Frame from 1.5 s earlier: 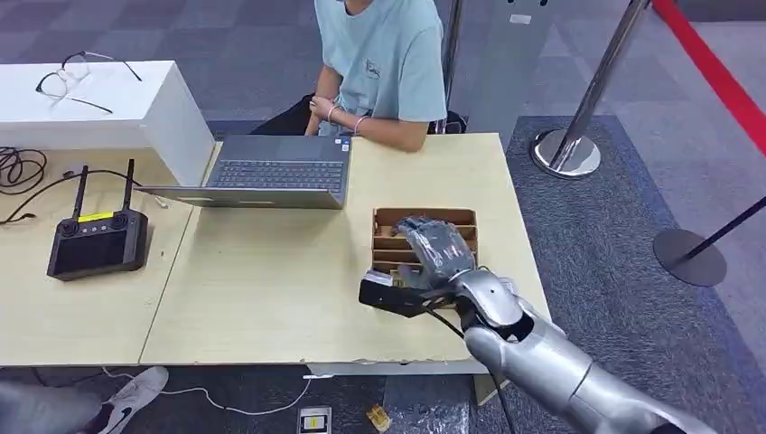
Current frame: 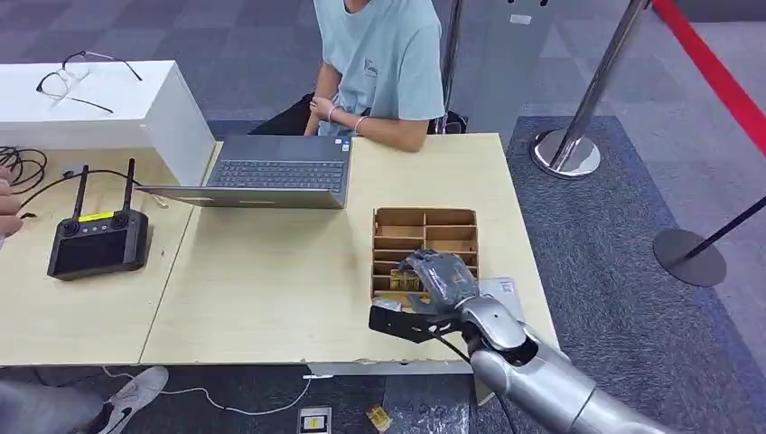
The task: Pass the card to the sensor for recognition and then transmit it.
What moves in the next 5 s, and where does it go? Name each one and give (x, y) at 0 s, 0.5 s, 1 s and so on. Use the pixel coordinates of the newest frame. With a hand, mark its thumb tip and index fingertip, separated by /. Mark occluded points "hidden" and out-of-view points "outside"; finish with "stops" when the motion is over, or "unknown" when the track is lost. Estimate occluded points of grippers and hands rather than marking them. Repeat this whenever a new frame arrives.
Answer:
wooden compartment organizer: (425, 257) (425, 257) (425, 257) (425, 256) (425, 254) (424, 255) (424, 257) (424, 258) (423, 264) (424, 269) (425, 274)
small yellow card: (409, 281) (409, 281) (409, 281) (409, 280) (409, 278) (409, 278) (409, 281) (409, 282) (407, 287) (408, 294) (409, 303)
right robot hand: (409, 299)/(399, 266) (412, 294)/(402, 264) (414, 289)/(406, 262) (415, 285)/(407, 257) (413, 282)/(406, 251) (412, 284)/(405, 254) (412, 284)/(405, 255) (411, 286)/(405, 258) (410, 283)/(406, 265) (404, 280)/(399, 264) (396, 279)/(391, 262)
seated person's right-side hand: (315, 98)/(311, 107) (315, 98)/(311, 107) (315, 98)/(311, 107) (315, 98)/(311, 107) (315, 98)/(311, 107) (315, 98)/(311, 107) (315, 98)/(311, 107) (315, 98)/(311, 107) (316, 99)/(311, 108) (313, 92)/(308, 101) (309, 84)/(304, 91)
human hand holding a controller on the left: (1, 169)/(12, 175) (7, 159)/(25, 167) (13, 149)/(38, 158) (17, 144)/(46, 154) (18, 146)/(47, 157) (17, 161)/(46, 169) (24, 173)/(53, 182) (28, 191)/(60, 198) (31, 198)/(62, 204) outside outside

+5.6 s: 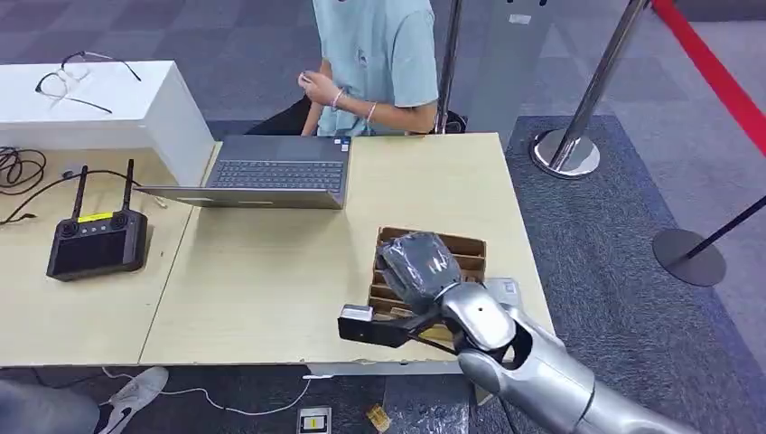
wooden compartment organizer: (427, 281) (425, 274) (424, 267) (423, 263) (423, 263) (423, 263) (423, 263) (423, 263) (423, 264) (425, 267) (427, 273)
right robot hand: (388, 277)/(381, 259) (397, 294)/(388, 273) (407, 312)/(394, 287) (412, 315)/(399, 288) (409, 303)/(399, 275) (408, 302)/(398, 269) (413, 300)/(404, 267) (418, 298)/(410, 264) (421, 298)/(414, 269) (423, 299)/(417, 275) (424, 297)/(418, 276)
seated person's right-side hand: (305, 73)/(299, 80) (332, 117)/(325, 127) (359, 161)/(351, 174) (354, 118)/(343, 124) (319, 48)/(309, 49) (315, 100)/(311, 112) (317, 100)/(313, 112) (319, 101)/(314, 113) stops
human hand holding a controller on the left: outside outside outside outside outside outside outside (1, 165)/(19, 174) (2, 176)/(22, 185) (3, 189)/(26, 200) outside

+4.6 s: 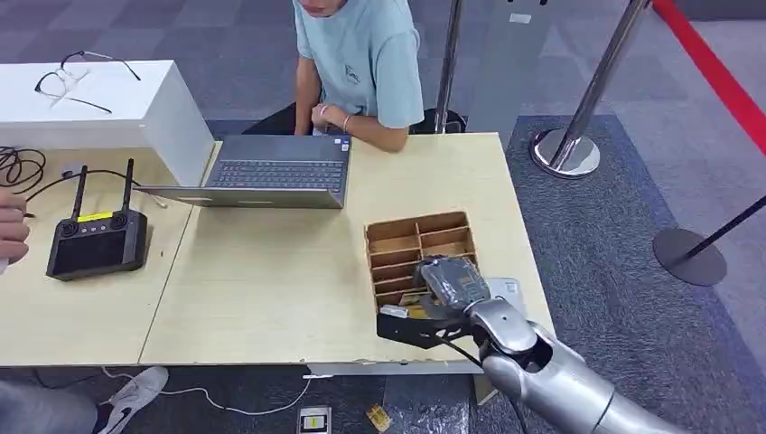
right robot hand: (424, 300)/(418, 276) (424, 296)/(418, 276) (424, 293)/(419, 277) (417, 294)/(412, 278) (414, 301)/(407, 284) (418, 332)/(408, 298) (421, 320)/(411, 286) (417, 312)/(408, 281) (410, 315)/(400, 285) stops
seated person's right-side hand: (317, 107)/(314, 117) (317, 106)/(314, 117) (317, 106)/(314, 116) (356, 168)/(366, 179) (390, 228)/(415, 237) (378, 212)/(399, 220) (341, 132)/(345, 142) (327, 106)/(324, 117) stops

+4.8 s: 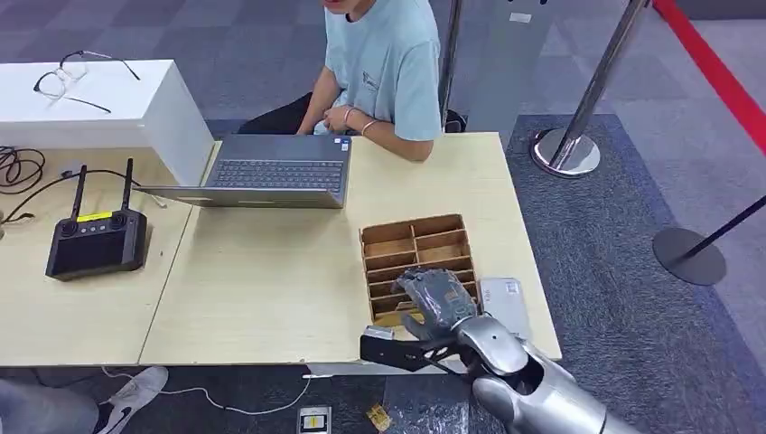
small yellow card: (414, 308) (414, 308) (414, 308) (413, 305) (411, 301) (409, 297) (391, 251) (373, 205) (381, 185) (386, 172) (388, 169)
right robot hand: (405, 318)/(395, 287) (408, 317)/(399, 286) (412, 317)/(403, 285) (411, 311)/(403, 286) (410, 306)/(403, 287) (409, 301)/(403, 288) (393, 255)/(387, 242) (377, 209)/(371, 195) (389, 189)/(383, 174) (396, 178)/(389, 161) (399, 177)/(388, 142)
seated person's right-side hand: (328, 110)/(326, 122) (328, 110)/(326, 122) (328, 110)/(326, 122) (320, 97)/(316, 107) (312, 83)/(306, 92) (304, 70)/(296, 77) (348, 134)/(353, 147) (393, 199)/(410, 217) (384, 182)/(393, 200) (380, 164)/(368, 176) (363, 136)/(341, 133)

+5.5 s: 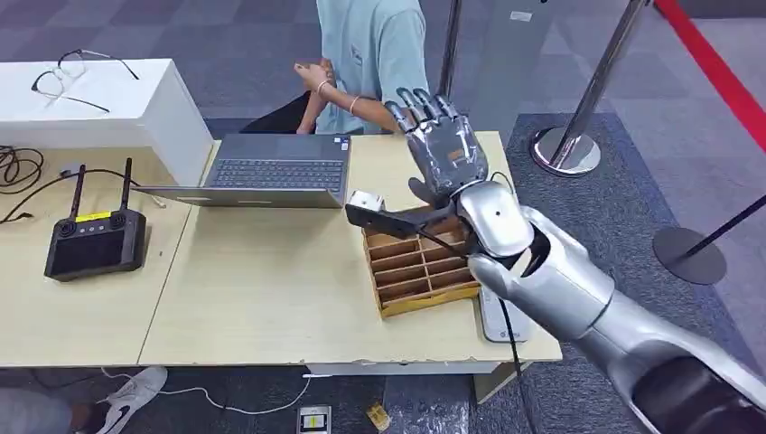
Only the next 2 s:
small yellow card: hidden (305, 92) (298, 99) (292, 106) (285, 113)
right robot hand: (413, 183)/(389, 104) (517, 153)/(513, 56) outside outside outside
seated person's right-side hand: (309, 65)/(294, 65) (310, 85)/(299, 91) (305, 88)/(293, 96) (300, 92)/(287, 101) (294, 95)/(281, 106)
seated person's left-side hand: (310, 129)/(300, 138) (308, 128)/(298, 137) (300, 119)/(291, 131) (292, 111)/(284, 126) (284, 102)/(278, 121)

